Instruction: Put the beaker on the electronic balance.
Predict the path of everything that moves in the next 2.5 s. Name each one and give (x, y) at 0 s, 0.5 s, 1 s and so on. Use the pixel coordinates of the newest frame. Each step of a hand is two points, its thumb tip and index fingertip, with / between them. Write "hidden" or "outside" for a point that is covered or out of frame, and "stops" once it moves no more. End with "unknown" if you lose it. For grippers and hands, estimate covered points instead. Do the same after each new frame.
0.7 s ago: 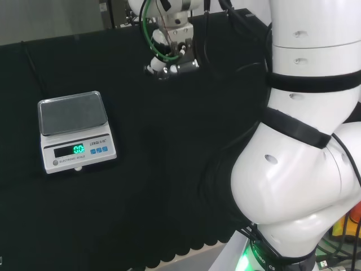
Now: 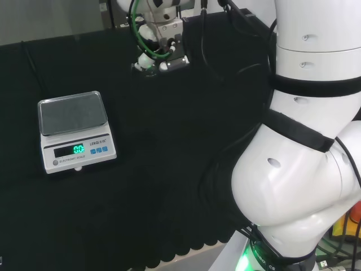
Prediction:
clear glass beaker: (147, 63) (118, 76) (103, 87) (88, 97) (76, 106) (80, 108)
five-fingered robot hand: (135, 67)/(145, 51) (107, 81)/(115, 61) (91, 93)/(97, 71) (76, 106)/(79, 81) (65, 115)/(66, 89) (71, 113)/(67, 89)

